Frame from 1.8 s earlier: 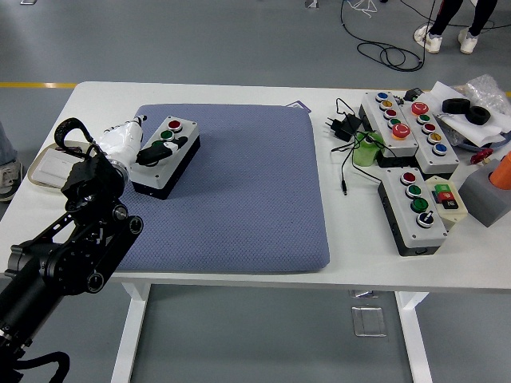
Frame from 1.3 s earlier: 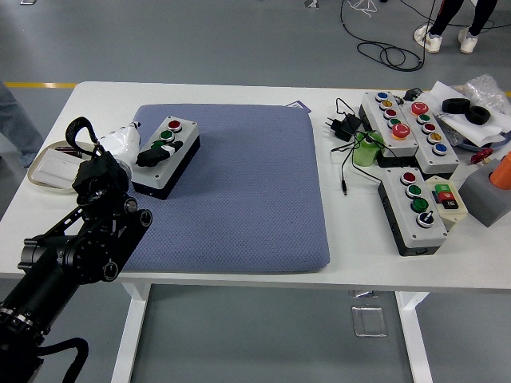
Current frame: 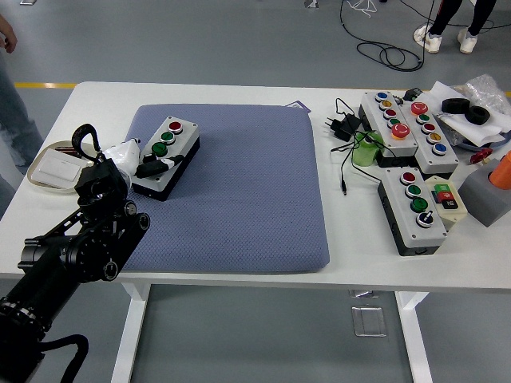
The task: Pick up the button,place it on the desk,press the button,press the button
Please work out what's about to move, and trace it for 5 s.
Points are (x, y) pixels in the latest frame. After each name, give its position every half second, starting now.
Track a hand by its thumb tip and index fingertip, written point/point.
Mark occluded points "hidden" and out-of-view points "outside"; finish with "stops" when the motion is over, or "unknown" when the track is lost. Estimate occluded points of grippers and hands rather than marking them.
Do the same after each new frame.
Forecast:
grey four-button control box: (164, 158) (164, 158) (163, 158) (162, 158) (163, 157) (165, 157) (169, 154) (185, 150) (212, 146) (229, 154) (232, 170)
white and black robot hand: (184, 158)/(140, 140) (187, 165)/(146, 139) (185, 169)/(145, 139) (181, 167)/(144, 140) (180, 164)/(145, 140) (181, 163)/(147, 139) (185, 160)/(151, 137) (199, 158)/(167, 132) (219, 159)/(194, 126) (228, 169)/(216, 129) (229, 185)/(226, 143)

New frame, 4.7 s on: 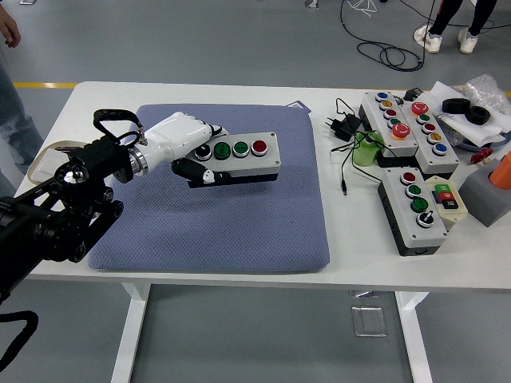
grey four-button control box: (233, 160) (232, 176) (231, 179) (233, 189) (228, 192) (222, 192) stops
white and black robot hand: (230, 176)/(224, 132) (228, 191)/(228, 149) (228, 193)/(226, 152) (228, 204)/(231, 162) (224, 207)/(227, 165) (218, 205)/(220, 165) (212, 204)/(220, 165) (204, 208)/(225, 165) (214, 177)/(227, 124) (232, 136)/(230, 89) (211, 121)/(231, 94)

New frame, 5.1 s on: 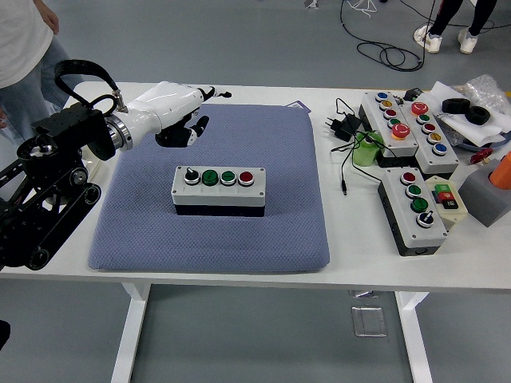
white and black robot hand: (207, 118)/(231, 95) (202, 166)/(228, 150) (199, 179)/(224, 166) (204, 185)/(227, 171) (204, 192)/(227, 176) (210, 188)/(237, 171) (222, 179)/(249, 163) (223, 189)/(248, 173) (222, 193)/(249, 177) (217, 159)/(241, 142) (178, 82)/(189, 55)

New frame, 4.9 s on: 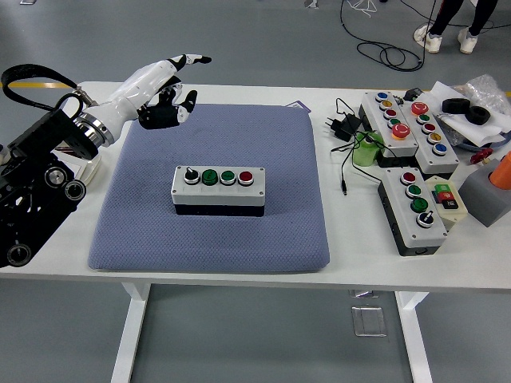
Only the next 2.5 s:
white and black robot hand: (195, 92)/(211, 60) (111, 43)/(104, 37) (39, 46)/(55, 56) (32, 48)/(50, 57) (37, 47)/(56, 57) (41, 47)/(60, 56)

